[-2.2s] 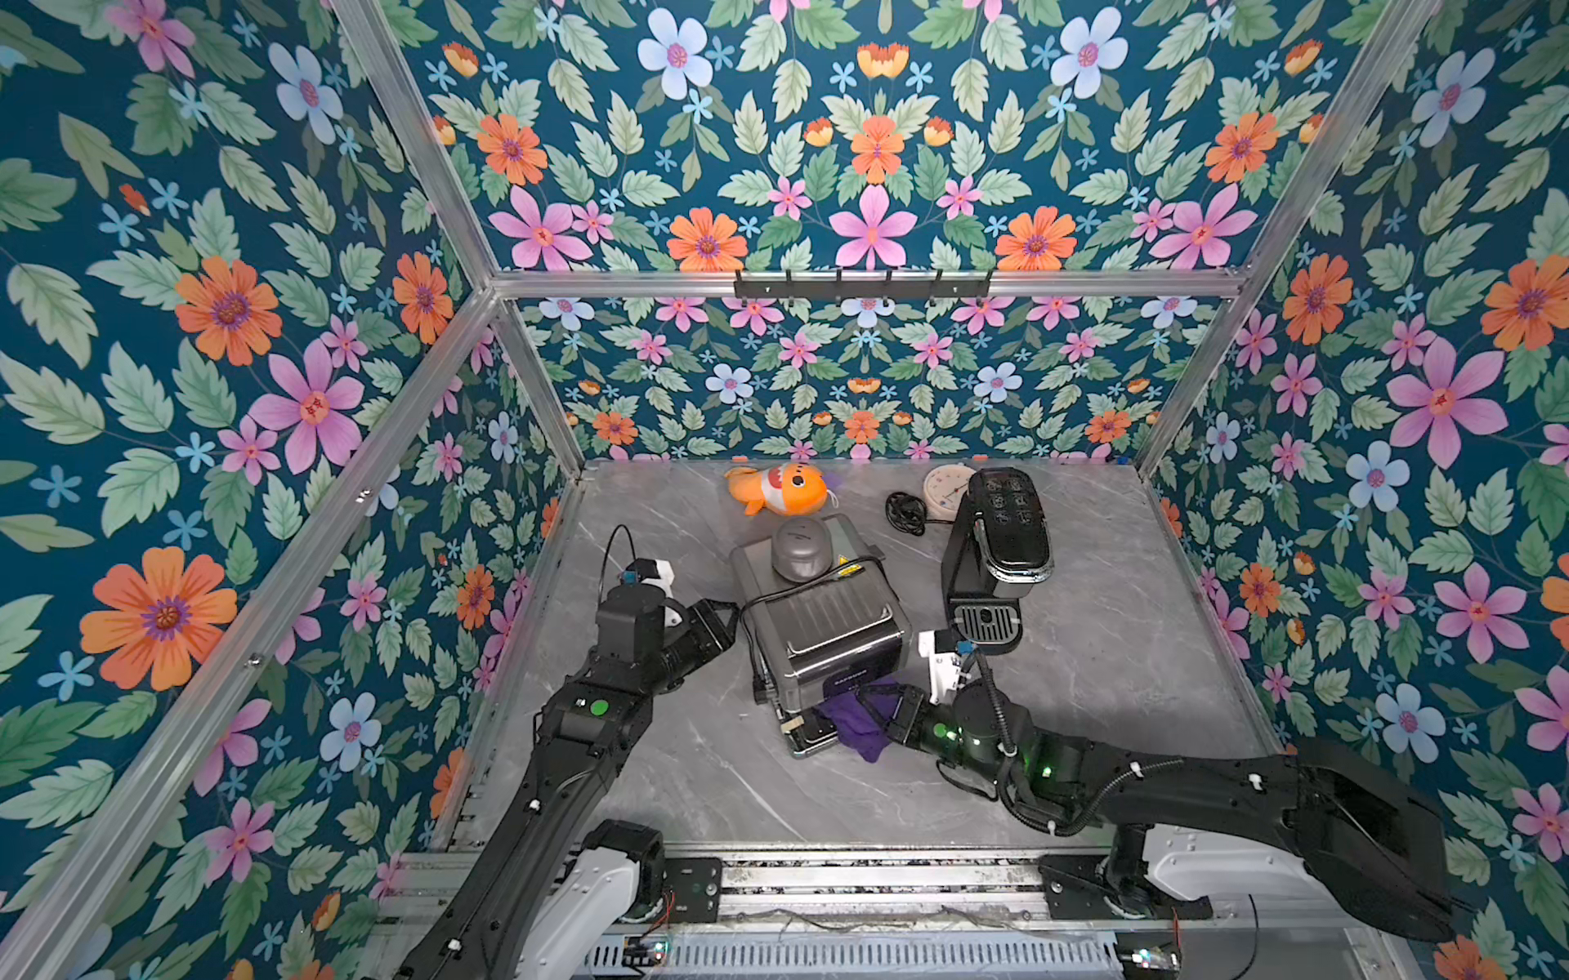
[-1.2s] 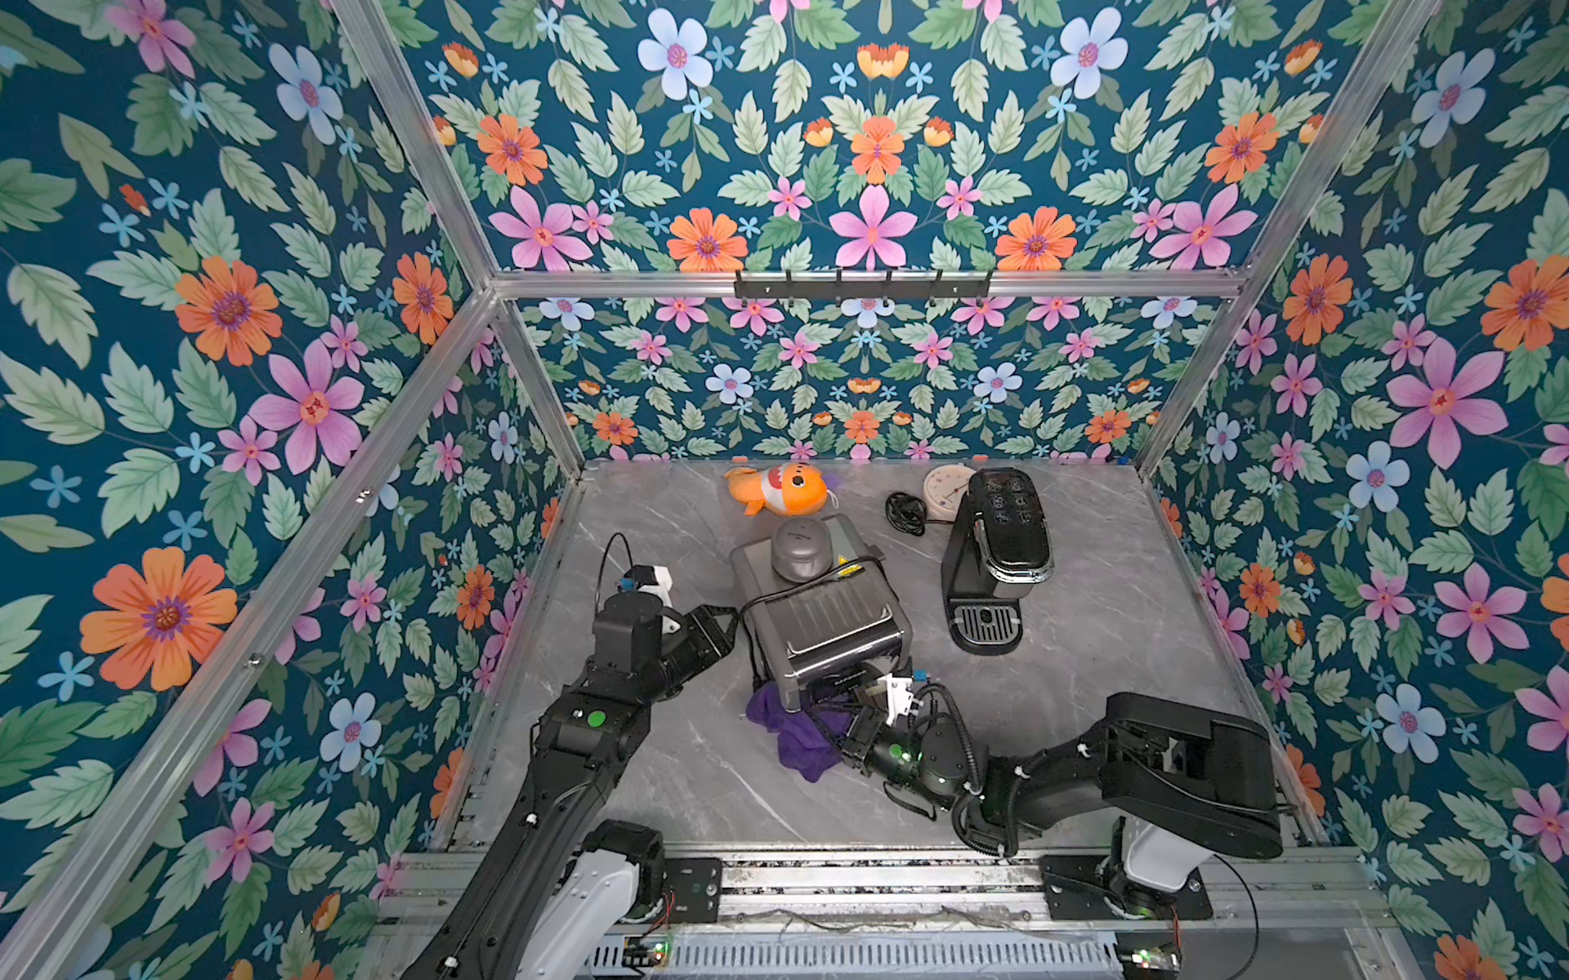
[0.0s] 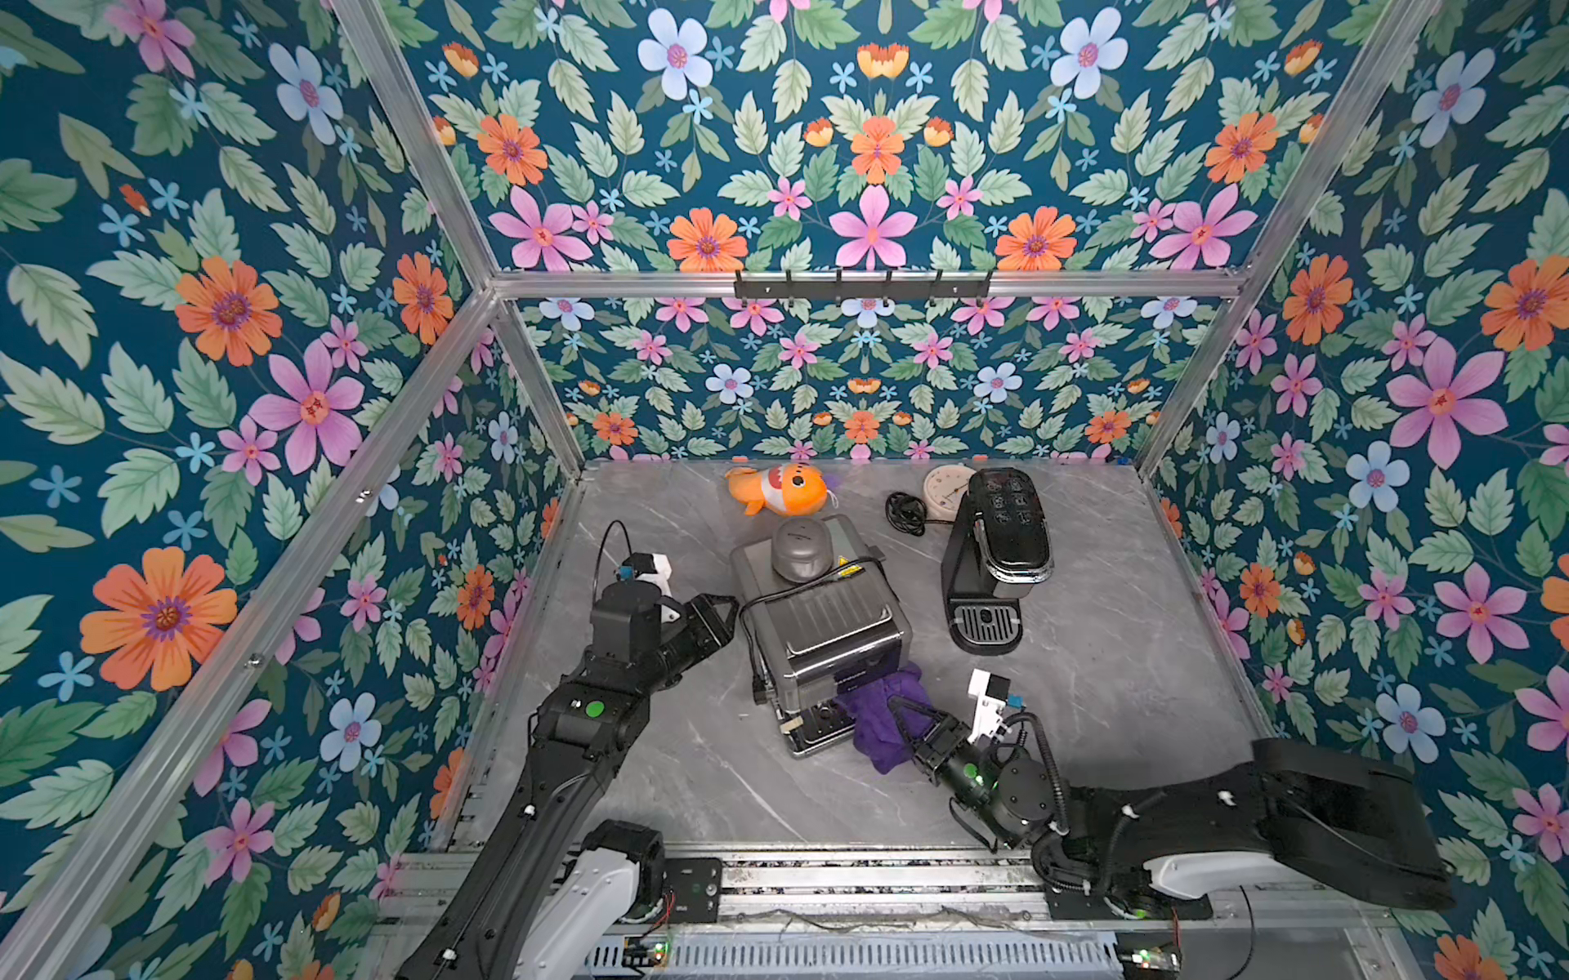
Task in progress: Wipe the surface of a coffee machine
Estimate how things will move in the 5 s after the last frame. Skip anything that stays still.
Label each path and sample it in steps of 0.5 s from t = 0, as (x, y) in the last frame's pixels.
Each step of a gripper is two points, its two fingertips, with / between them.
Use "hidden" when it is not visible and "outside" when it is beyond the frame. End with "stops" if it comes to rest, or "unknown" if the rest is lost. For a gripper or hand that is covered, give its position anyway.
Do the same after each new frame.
purple cloth: (885, 715) (906, 709) (935, 708) (983, 672) (1037, 557) (1024, 550) (1020, 547) (1022, 561) (1028, 542) (1034, 523) (1039, 505)
robot's left gripper: (716, 615)/(736, 601) (715, 611)/(735, 597) (707, 598)/(729, 584) (685, 502)/(712, 490) (833, 445)/(862, 442) (887, 466)/(915, 467) (890, 477)/(917, 478) (895, 485)/(921, 485) (899, 482)/(925, 482) (908, 479)/(933, 478) (930, 483)/(954, 482)
robot's right gripper: (892, 699)/(893, 702) (932, 702)/(935, 705) (874, 706)/(878, 708) (993, 672)/(998, 673) (1071, 533)/(1079, 534) (1023, 507)/(1030, 508) (982, 508)/(1036, 515) (980, 526)/(1040, 530) (991, 505)/(1013, 505) (988, 487)/(993, 487) (1039, 489)/(1042, 491)

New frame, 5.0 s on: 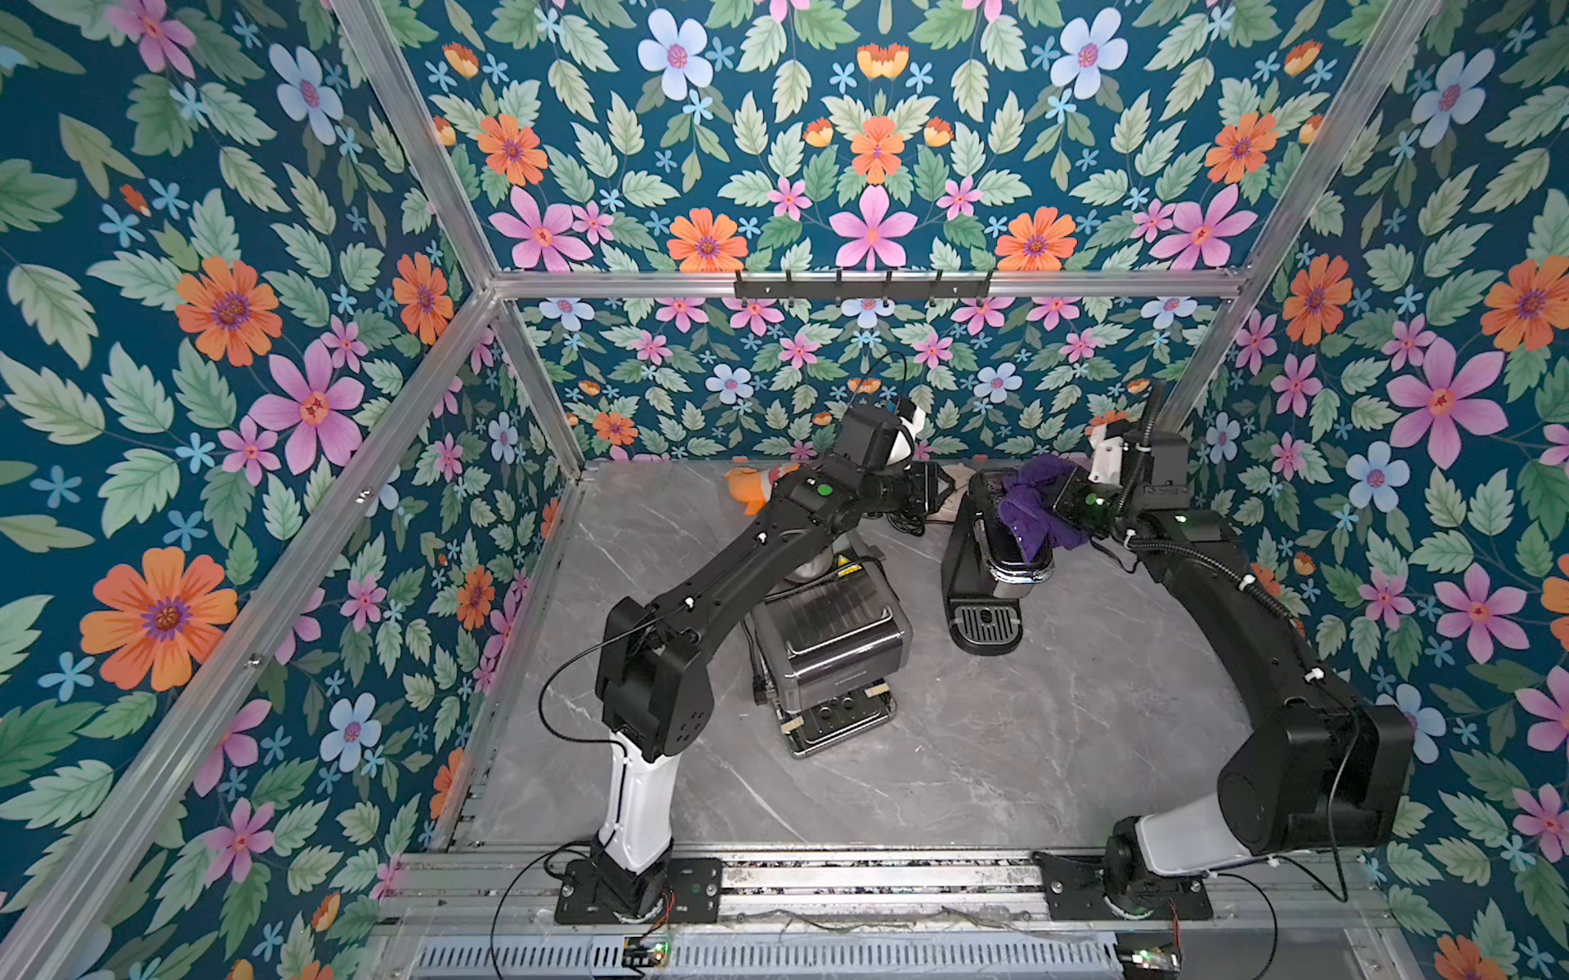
purple cloth: (1039, 505) (1057, 541) (1044, 565) (1050, 572) (1076, 568) (1017, 521) (959, 515) (943, 537) (939, 545) (957, 522) (996, 575)
robot's left gripper: (930, 483)/(954, 482) (946, 493)/(969, 492) (952, 496)/(975, 496) (950, 494)/(974, 493) (947, 473)/(972, 473) (915, 482)/(941, 484) (903, 487)/(929, 489) (906, 490)/(933, 492) (903, 494)/(929, 496) (893, 492)/(920, 494) (886, 507)/(912, 509)
robot's right gripper: (1039, 489)/(1042, 491) (1053, 518)/(1056, 521) (1035, 553)/(1037, 556) (1043, 550)/(1045, 554) (1080, 548)/(1084, 550) (1005, 486)/(1010, 487) (953, 486)/(958, 486) (925, 514)/(930, 514) (925, 514)/(930, 513) (949, 499)/(954, 498) (998, 569)/(1004, 569)

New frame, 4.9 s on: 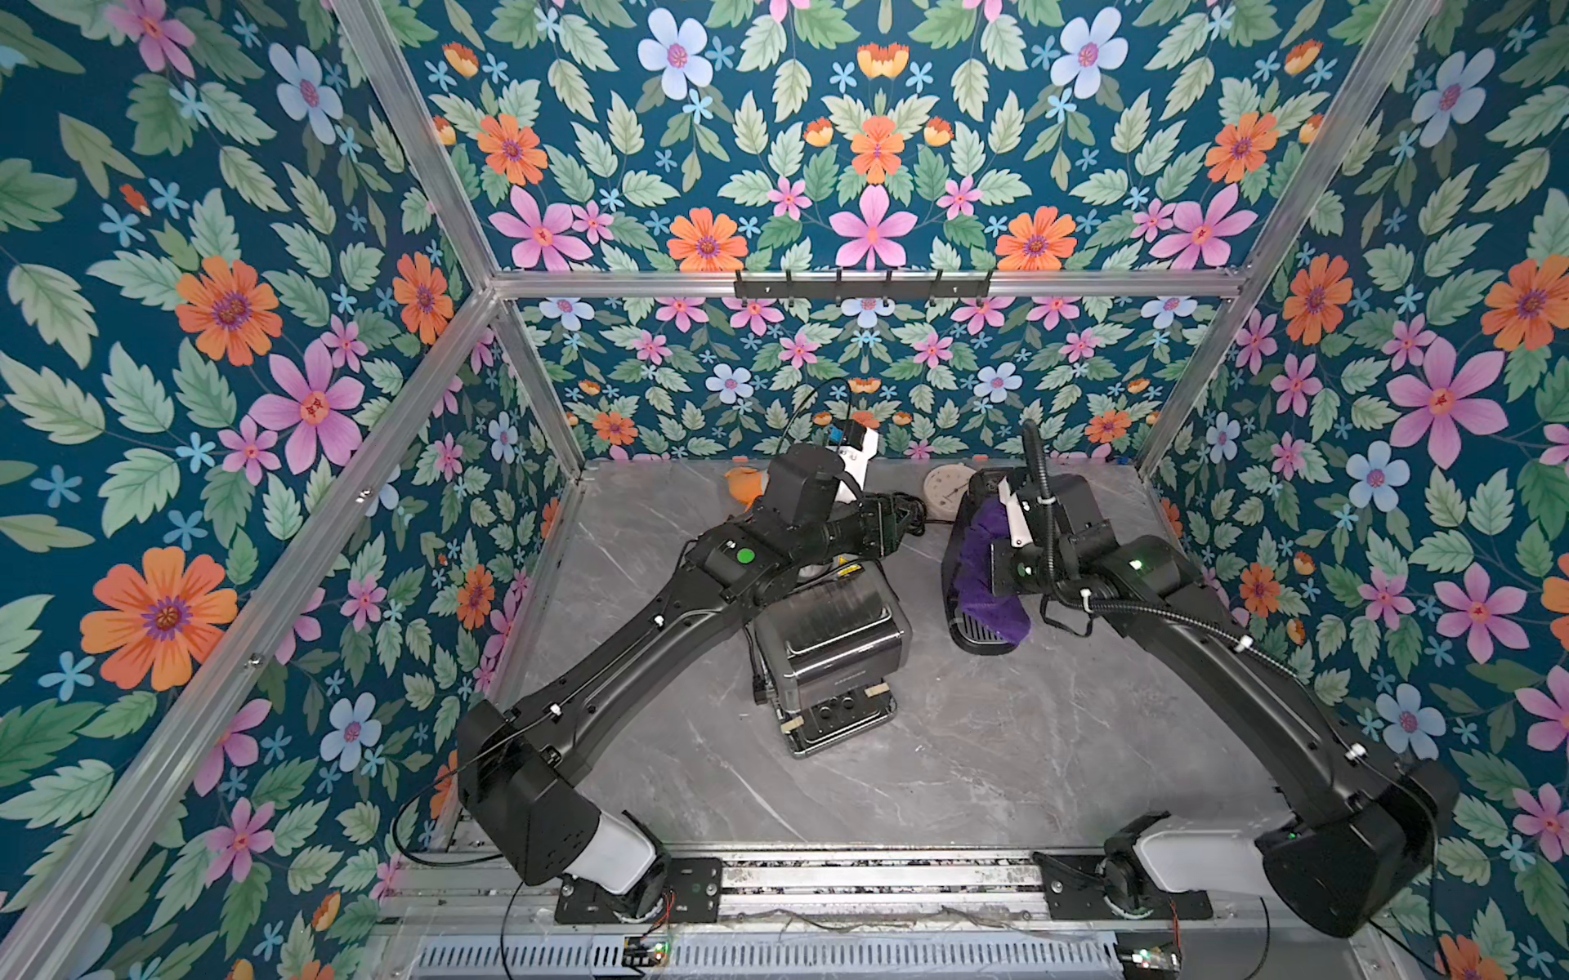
purple cloth: (988, 571) (1029, 589) (1086, 614) (1090, 588) (1077, 591) (1071, 598) (1067, 612) (1062, 615) (1041, 625) (1026, 627) (1009, 629)
robot's left gripper: (886, 507)/(912, 508) (889, 505)/(916, 507) (918, 497)/(944, 499) (968, 485)/(996, 490) (982, 503)/(1009, 510) stops
robot's right gripper: (990, 561)/(996, 560) (1037, 586)/(1041, 588) (1093, 596)/(1097, 598) (1093, 568)/(1095, 571) (1080, 563)/(1081, 567) (1069, 575)/(1070, 579) (1063, 595)/(1064, 599) (1066, 604)/(1066, 608) (1047, 593)/(1048, 597) (1031, 594)/(1031, 597) (1008, 599)/(1008, 602)

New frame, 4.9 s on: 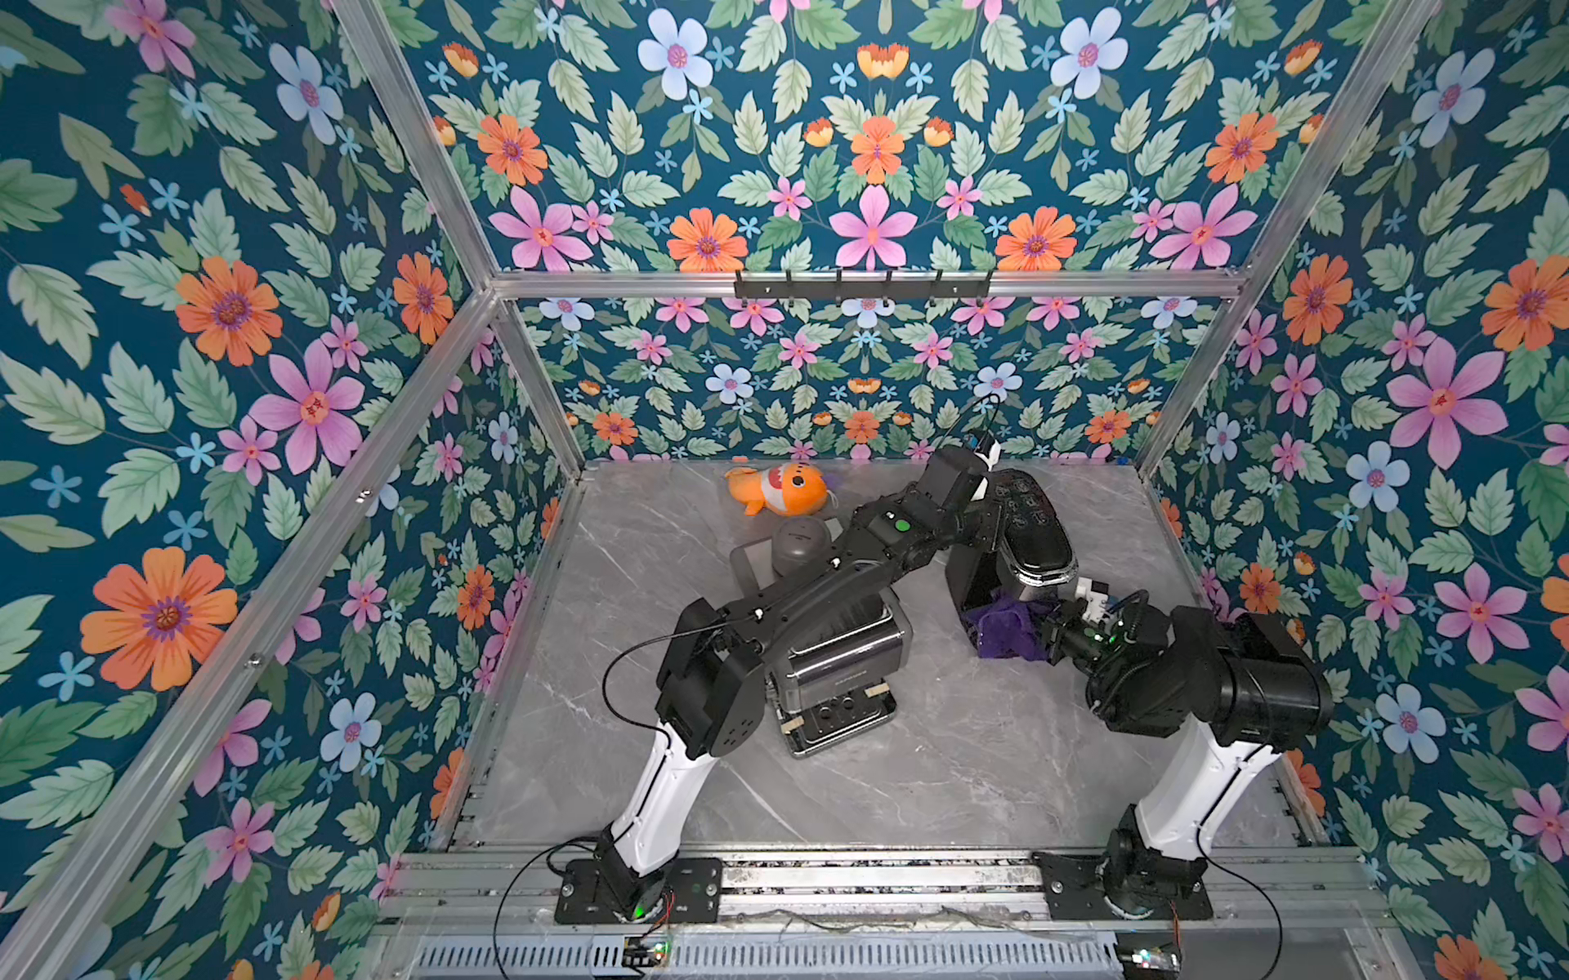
purple cloth: (1010, 627) (1003, 634) (1016, 636) (1049, 637) (1071, 637) (973, 588) (976, 617) (965, 595) (954, 604) (937, 592) (946, 583)
robot's left gripper: (985, 511)/(1012, 517) (985, 511)/(1012, 517) (986, 515)/(1012, 522) (983, 513)/(1010, 520) (978, 481)/(1007, 489) (914, 493)/(945, 502) (896, 503)/(928, 512) (898, 502)/(929, 511) (897, 505)/(928, 514) stops
robot's right gripper: (1015, 597)/(1015, 600) (998, 619)/(997, 623) (1016, 622)/(1016, 626) (1054, 633)/(1056, 636) (1063, 616)/(1067, 618) (961, 564)/(966, 563) (962, 597)/(968, 596) (937, 526)/(942, 524) (932, 569)/(936, 568) (919, 549)/(924, 548) (931, 553)/(936, 552)

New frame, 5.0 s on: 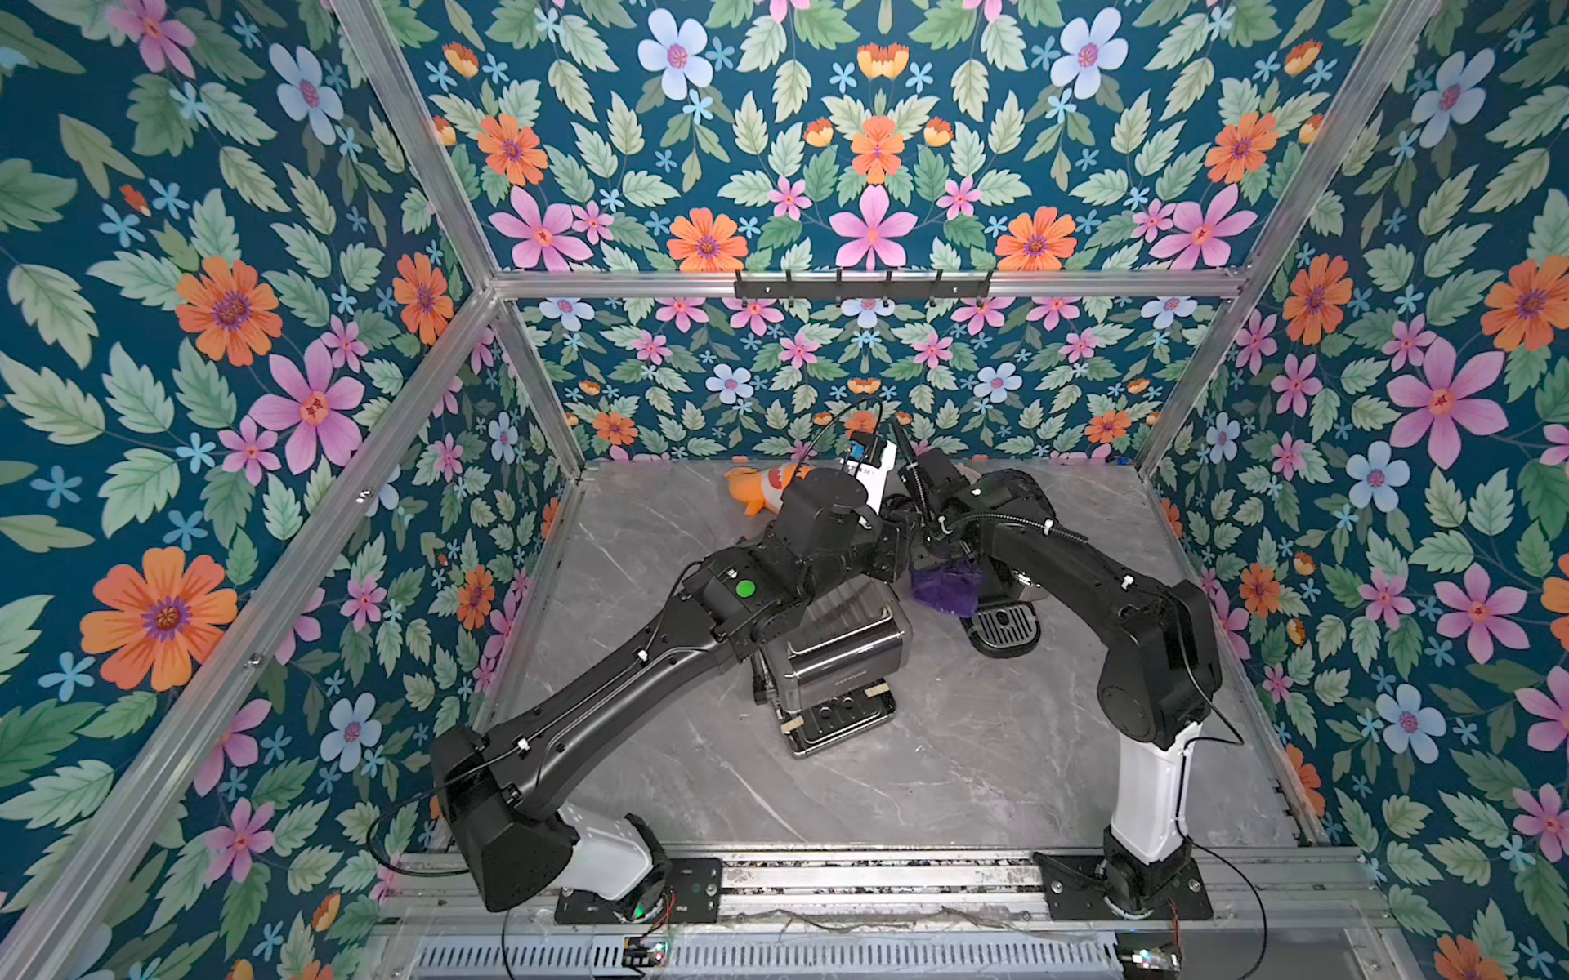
purple cloth: (946, 586) (939, 554) (980, 527) (1014, 514) (1029, 506) (1027, 505) (1037, 526) (1054, 557) (1073, 605) (1088, 588) (1063, 608)
robot's left gripper: (887, 510)/(919, 519) (885, 510)/(916, 518) (892, 514)/(923, 522) (921, 511)/(952, 519) (934, 504)/(965, 512) (936, 511)/(966, 520) (924, 524)/(954, 532) stops
robot's right gripper: (931, 548)/(935, 547) (918, 511)/(923, 510) (1004, 524)/(1009, 523) (1044, 514)/(1050, 515) (1003, 456)/(1008, 457) (1034, 493)/(1038, 495) (1045, 523)/(1049, 526) (1062, 552)/(1066, 555) (1105, 618)/(1108, 622) (1093, 565)/(1095, 569) (1069, 580)/(1070, 584)

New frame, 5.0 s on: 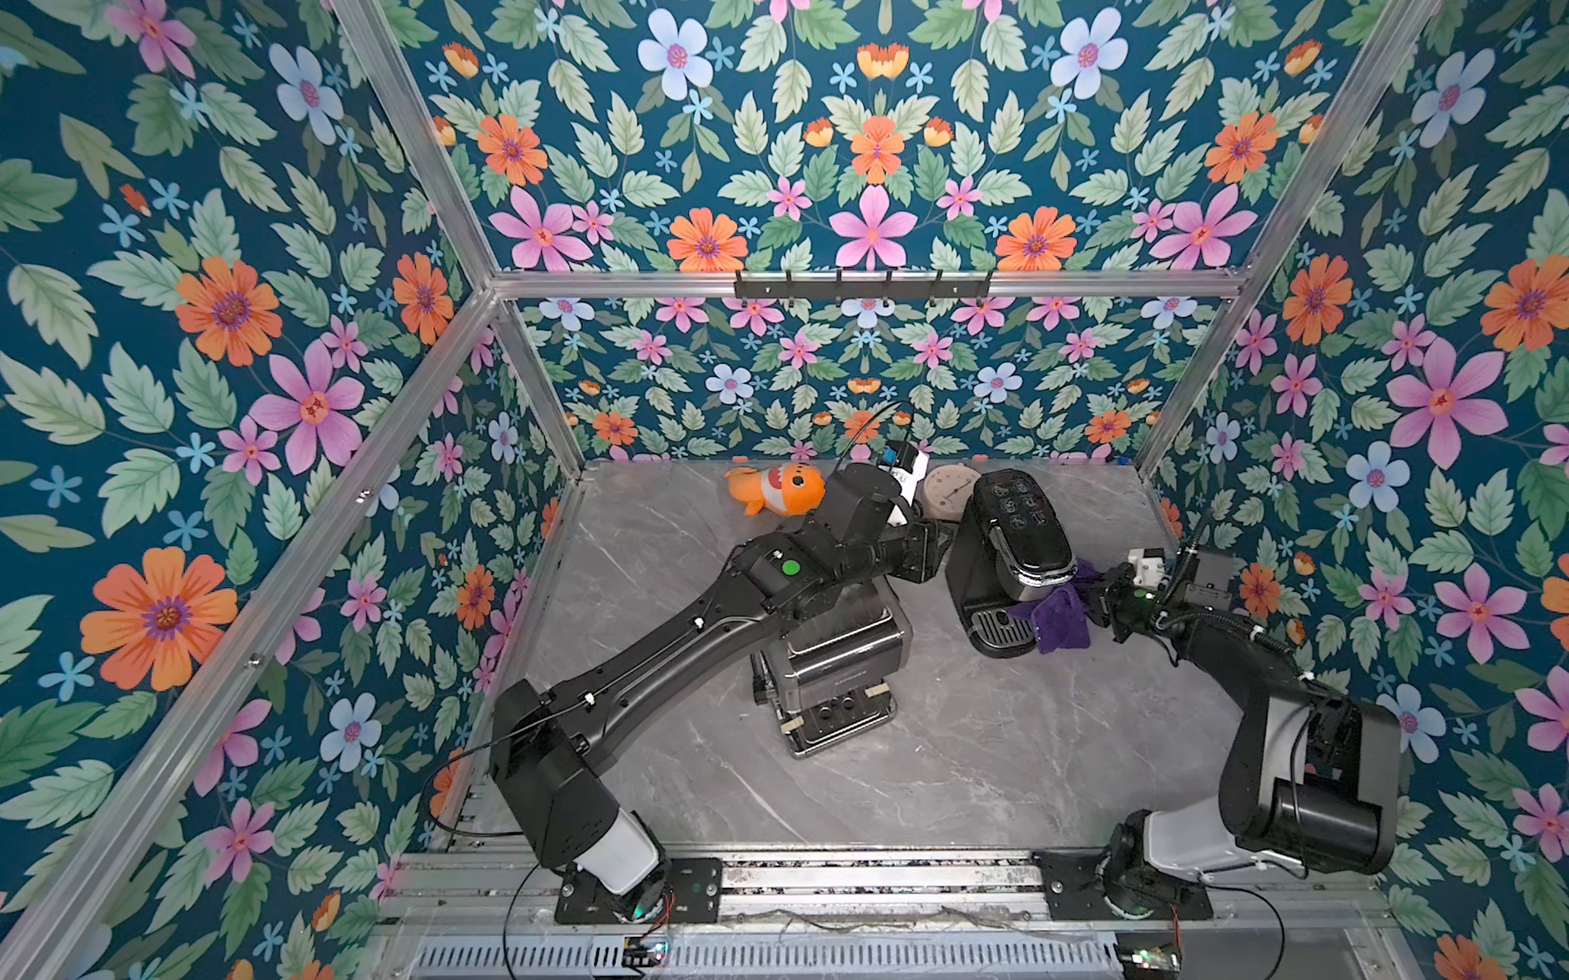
purple cloth: (1062, 610) (1035, 622) (1024, 629) (1014, 632) (1004, 634) (1015, 639) (1043, 639) (1034, 575) (1010, 510) (976, 525) (962, 567)
robot's right gripper: (1065, 581)/(1067, 585) (1042, 589)/(1042, 593) (1029, 592)/(1029, 596) (1020, 600)/(1021, 603) (1009, 608)/(1009, 612) (1010, 622)/(1010, 626) (1045, 626)/(1047, 630) (1021, 552)/(1025, 553) (1005, 475)/(1009, 477) (958, 509)/(962, 510) (953, 559)/(957, 559)

